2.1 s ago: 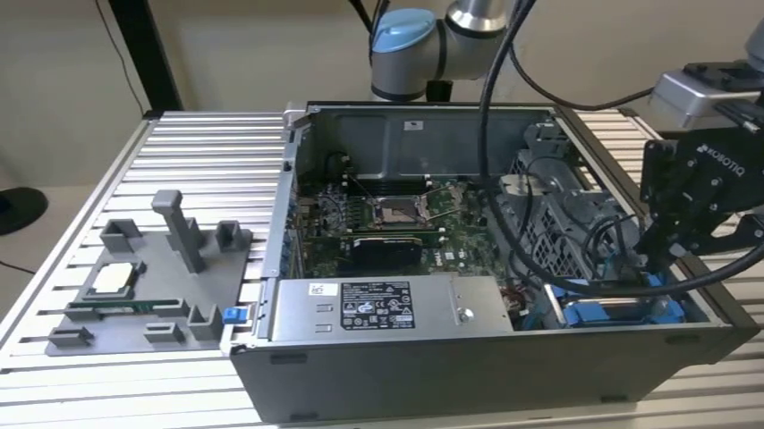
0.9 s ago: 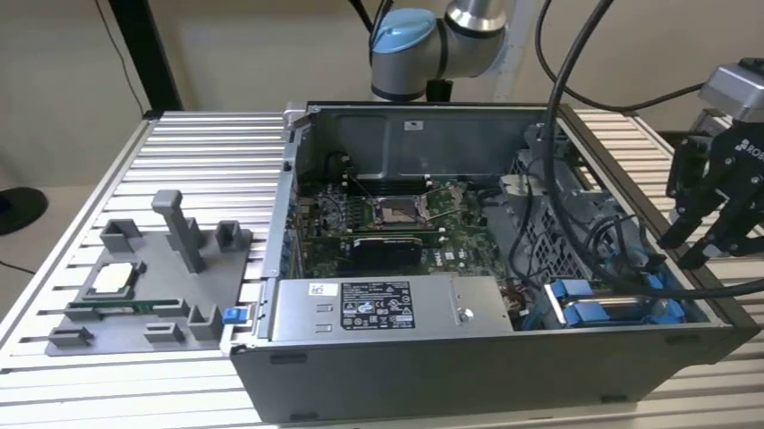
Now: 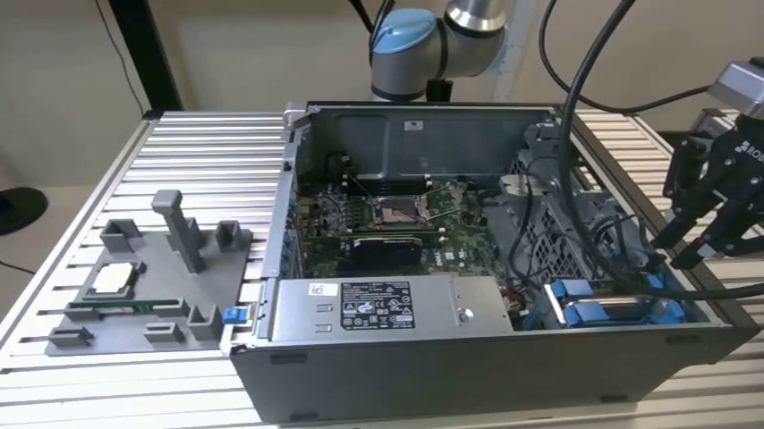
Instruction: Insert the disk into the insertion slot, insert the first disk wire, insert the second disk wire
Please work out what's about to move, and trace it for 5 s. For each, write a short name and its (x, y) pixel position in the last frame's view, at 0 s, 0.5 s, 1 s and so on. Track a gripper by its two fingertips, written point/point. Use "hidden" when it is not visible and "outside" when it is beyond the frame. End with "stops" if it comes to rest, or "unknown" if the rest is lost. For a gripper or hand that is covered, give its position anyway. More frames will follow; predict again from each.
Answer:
gripper: (650, 215)/(711, 280) (647, 215)/(707, 279) (645, 216)/(703, 280) (644, 216)/(700, 280) (644, 215)/(699, 280) (646, 216)/(701, 280) (647, 216)/(703, 281) (647, 217)/(703, 281) (646, 217)/(702, 282) (646, 218)/(701, 283) (661, 256)/(661, 256)

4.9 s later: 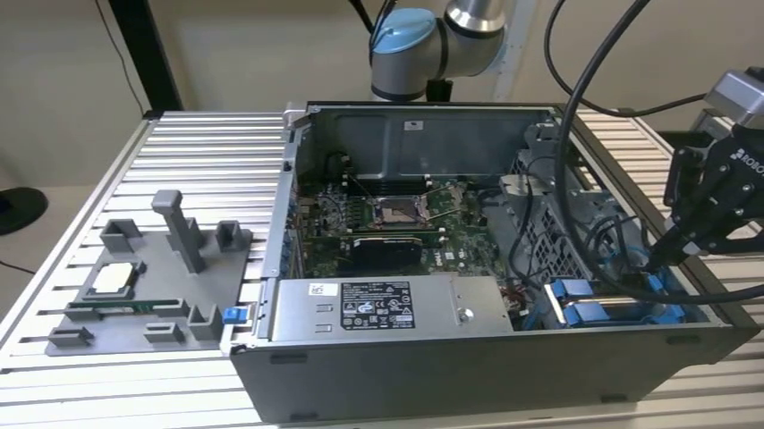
black disk cable with connector: (632, 219) (632, 219) (631, 216) (626, 215) (621, 215) (617, 217) (614, 219) (610, 220) stops
gripper: (650, 228)/(689, 275) (660, 255)/(660, 255) (664, 250)/(664, 250) (656, 248)/(656, 248) (638, 249)/(638, 249) (624, 251)/(624, 251) (633, 253)/(633, 253) (639, 255)/(639, 255) (629, 257)/(629, 257) (624, 259)/(624, 259) (623, 261)/(623, 261)

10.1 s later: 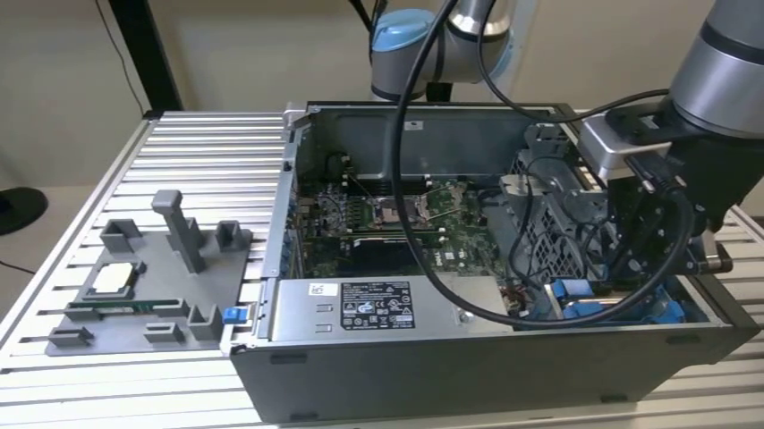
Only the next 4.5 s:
gripper: (620, 269)/(620, 269) (620, 270)/(620, 270) (619, 271)/(619, 271) (618, 271)/(618, 271) (617, 272)/(617, 272) (615, 274)/(615, 274) (613, 277)/(613, 277) (598, 236)/(642, 306) (607, 222)/(655, 292) (618, 208)/(670, 278)

